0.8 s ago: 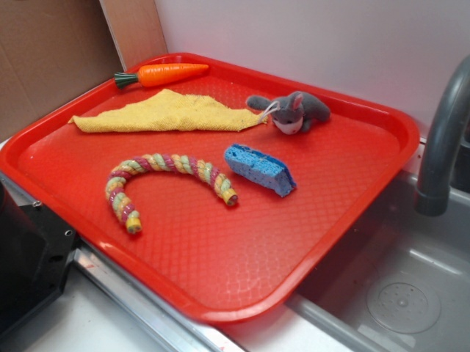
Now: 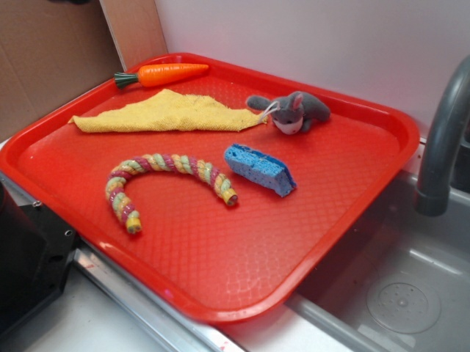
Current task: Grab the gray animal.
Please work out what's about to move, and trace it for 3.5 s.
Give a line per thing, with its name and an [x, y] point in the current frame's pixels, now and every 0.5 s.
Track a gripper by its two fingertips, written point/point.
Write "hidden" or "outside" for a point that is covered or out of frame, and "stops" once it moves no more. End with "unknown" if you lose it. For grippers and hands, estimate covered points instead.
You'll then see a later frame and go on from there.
gray plush animal: [292, 112] [292, 112] [292, 112] [292, 113] [291, 115] [286, 111] [267, 88] [205, 36]
robot's right gripper: outside/[94, 4] [147, 28]/[195, 32] [224, 52]/[273, 62] [262, 85]/[310, 102] [275, 113]/[319, 131] [278, 118]/[310, 130] [259, 94]/[287, 110] [186, 40]/[214, 54]

